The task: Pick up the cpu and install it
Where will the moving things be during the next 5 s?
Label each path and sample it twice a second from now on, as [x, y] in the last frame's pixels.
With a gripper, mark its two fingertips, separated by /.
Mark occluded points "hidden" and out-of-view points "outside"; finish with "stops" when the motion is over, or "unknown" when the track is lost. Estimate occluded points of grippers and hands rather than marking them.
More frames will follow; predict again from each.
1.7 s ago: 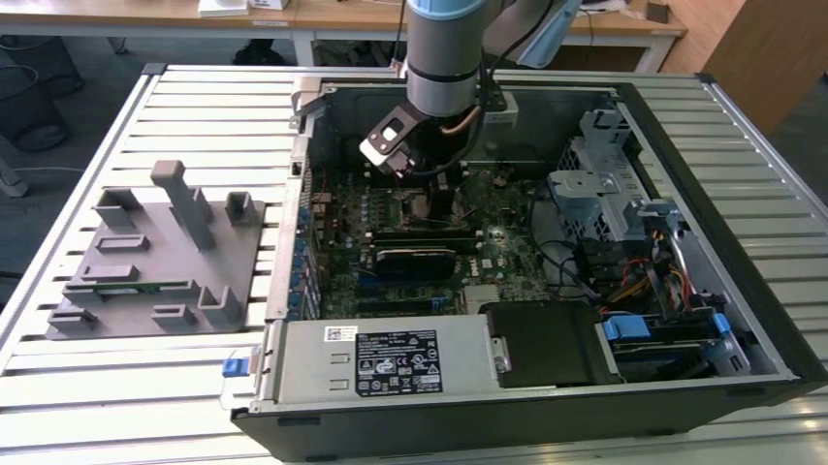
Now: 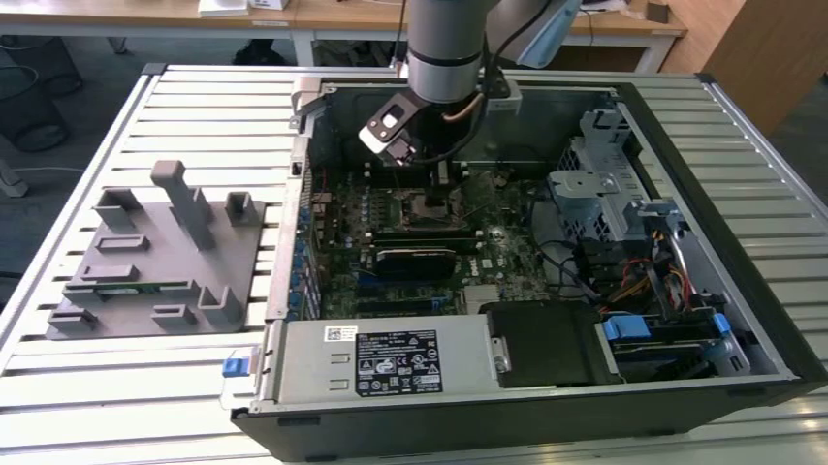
gripper: [432, 212]/[430, 201] [432, 206]/[431, 204] [432, 203]/[432, 203] [432, 202]/[432, 202] [432, 201]/[432, 201] [432, 199]/[432, 199] [432, 197]/[432, 197] stops

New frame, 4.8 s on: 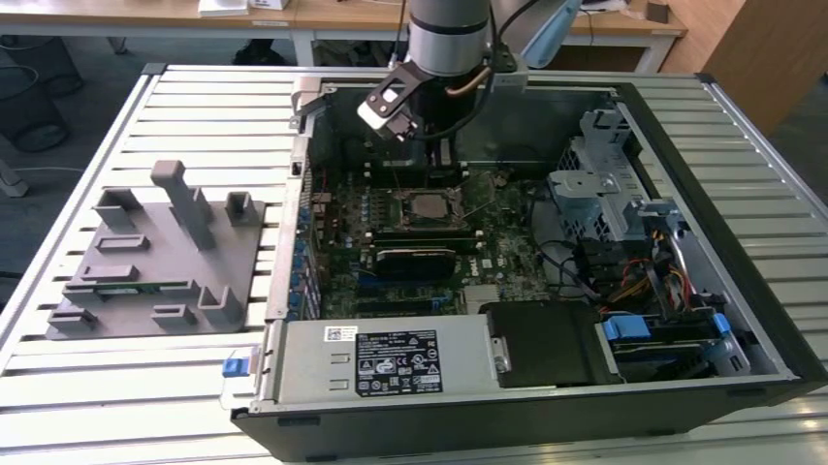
gripper: [433, 191]/[433, 191] [433, 189]/[433, 189] [433, 187]/[433, 187] [434, 183]/[434, 182] [435, 176]/[435, 175] [436, 172]/[436, 172] [436, 177]/[436, 177] [437, 178]/[437, 178] [446, 178]/[446, 178] [456, 178]/[456, 178] [459, 178]/[459, 178]

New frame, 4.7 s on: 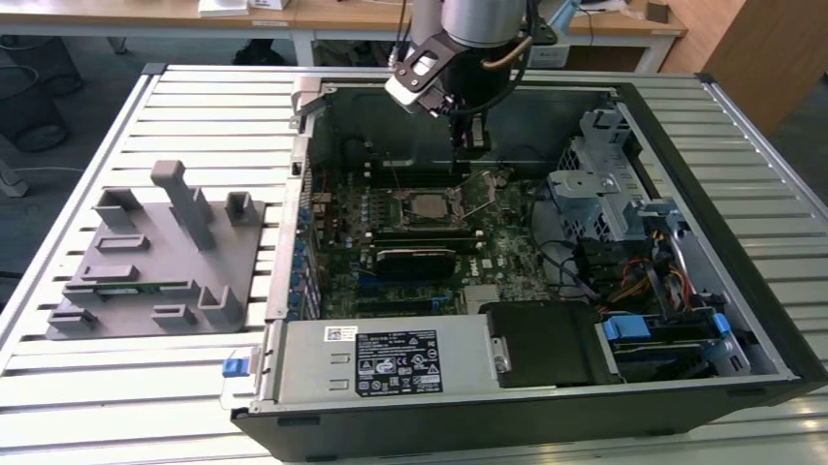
gripper: [458, 178]/[458, 178] [459, 178]/[459, 178] [459, 178]/[459, 178] [461, 178]/[461, 178] [462, 178]/[462, 178] [464, 178]/[464, 178] [468, 178]/[468, 178] [473, 178]/[472, 178] [477, 178]/[476, 178] [483, 178]/[483, 178] [485, 179]/[485, 179]

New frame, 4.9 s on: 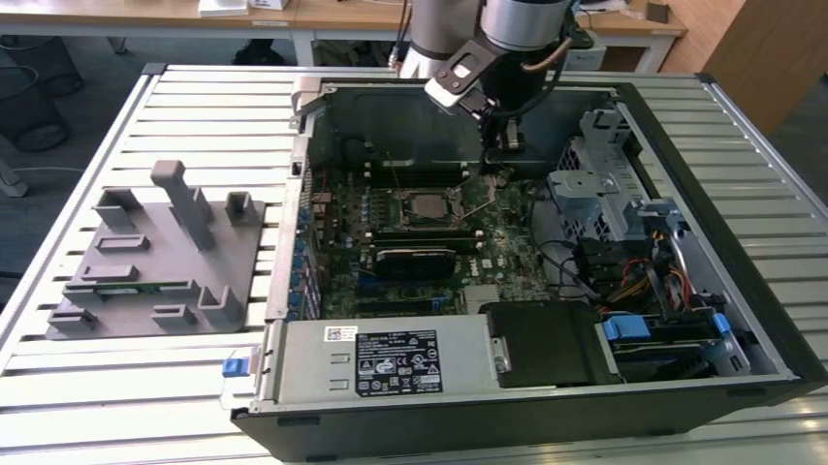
gripper: [485, 179]/[485, 179] [489, 181]/[489, 181] [495, 182]/[495, 182] [497, 183]/[497, 183] [499, 184]/[499, 183] [499, 185]/[499, 185] [501, 186]/[501, 185] [503, 186]/[503, 186] stops

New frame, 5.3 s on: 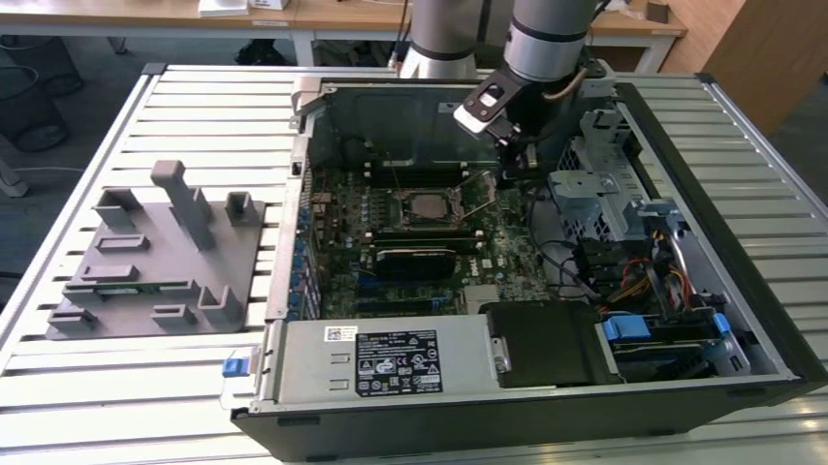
metal CPU socket retention bracket: [476, 192] [474, 191] [471, 190] [469, 189] [467, 188] [465, 188] [461, 188] [455, 189] [448, 191] [442, 192] [439, 194]
gripper: [501, 193]/[501, 192] [496, 194]/[496, 193] [490, 194]/[490, 194] [486, 194]/[486, 194] [484, 195]/[484, 194] [483, 195]/[483, 194] [480, 195]/[480, 195] [478, 196]/[478, 195] [472, 196]/[472, 196] [461, 197]/[461, 196] [449, 197]/[449, 197]

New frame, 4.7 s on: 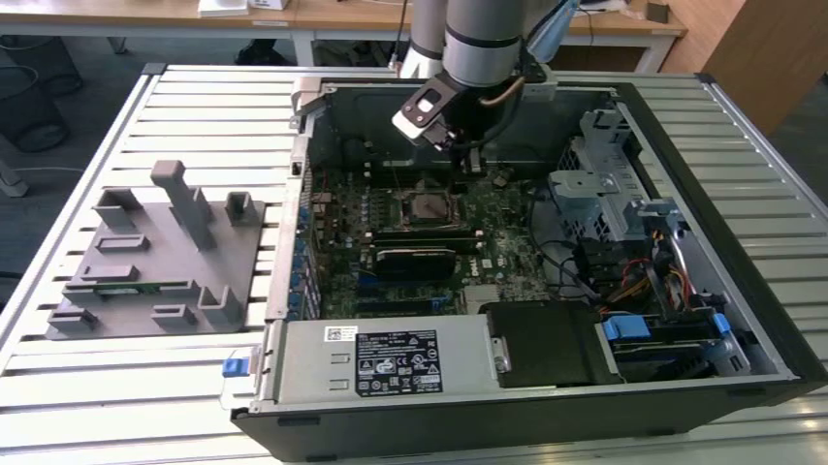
metal CPU socket retention bracket: [440, 192] [438, 195] [436, 197] [433, 200] [431, 202] stops
gripper: [456, 197]/[456, 197] [445, 197]/[445, 197] [436, 199]/[436, 199] [426, 202]/[426, 202] [420, 204]/[420, 204] [413, 206]/[413, 205] [409, 208]/[409, 207] stops

